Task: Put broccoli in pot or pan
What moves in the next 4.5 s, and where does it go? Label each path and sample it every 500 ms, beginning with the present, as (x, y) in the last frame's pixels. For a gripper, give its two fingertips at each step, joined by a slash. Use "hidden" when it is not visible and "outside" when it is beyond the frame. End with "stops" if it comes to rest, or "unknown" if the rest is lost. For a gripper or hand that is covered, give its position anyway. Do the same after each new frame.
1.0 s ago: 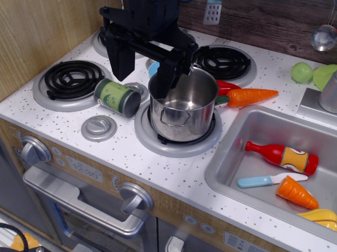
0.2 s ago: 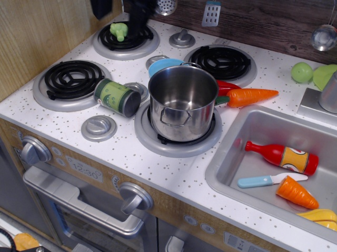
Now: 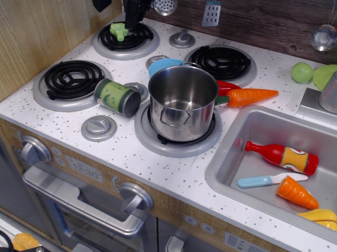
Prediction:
green toy broccoli: (119, 31) (119, 31) (119, 31) (119, 31) (119, 31) (119, 29) (112, 16) (135, 11) (200, 55) (189, 75)
black robot gripper: (101, 12)/(130, 28) (104, 16)/(127, 31) (105, 20)/(123, 35) (106, 23)/(124, 37) (107, 29)/(123, 41) (112, 29)/(127, 38) (105, 19)/(121, 28) (126, 10)/(145, 18) (182, 57)/(215, 67) (173, 79)/(203, 87)

